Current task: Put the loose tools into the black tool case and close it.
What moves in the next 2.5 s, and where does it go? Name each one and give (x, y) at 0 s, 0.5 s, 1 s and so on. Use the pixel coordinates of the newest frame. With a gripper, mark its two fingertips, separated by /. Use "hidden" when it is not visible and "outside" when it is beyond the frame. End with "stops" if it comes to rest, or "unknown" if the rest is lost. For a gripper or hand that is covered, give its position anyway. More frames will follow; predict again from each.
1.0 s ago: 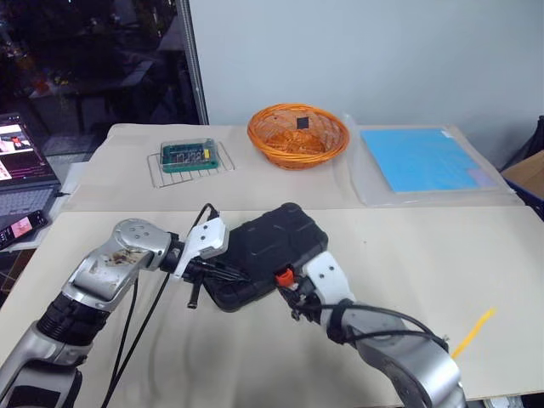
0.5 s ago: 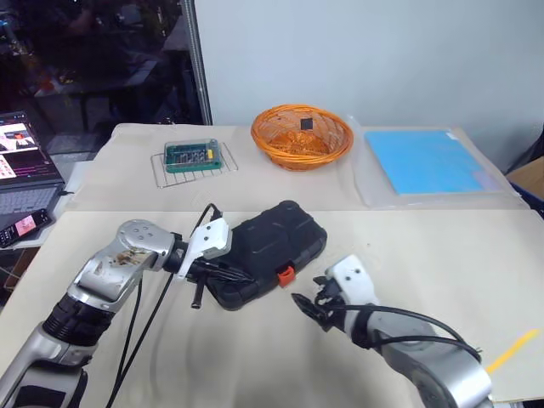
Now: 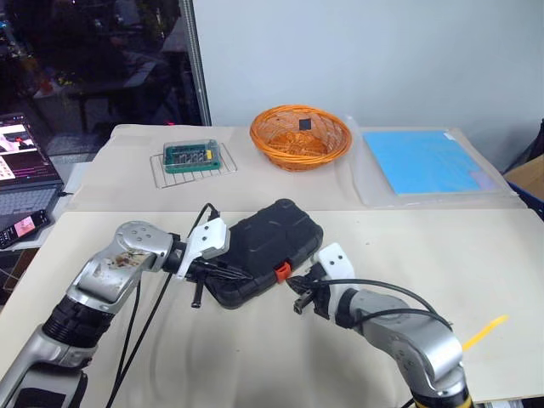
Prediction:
left gripper: (253, 278)/(251, 275) (255, 278)/(252, 276) (254, 279)/(252, 277) (250, 280)/(247, 277) (249, 276)/(244, 267) (249, 273)/(241, 257)
right gripper: (286, 280)/(288, 278) (284, 271)/(287, 269) (282, 264)/(285, 262) (278, 264)/(281, 262) (305, 283)/(315, 268) (332, 299)/(349, 273)

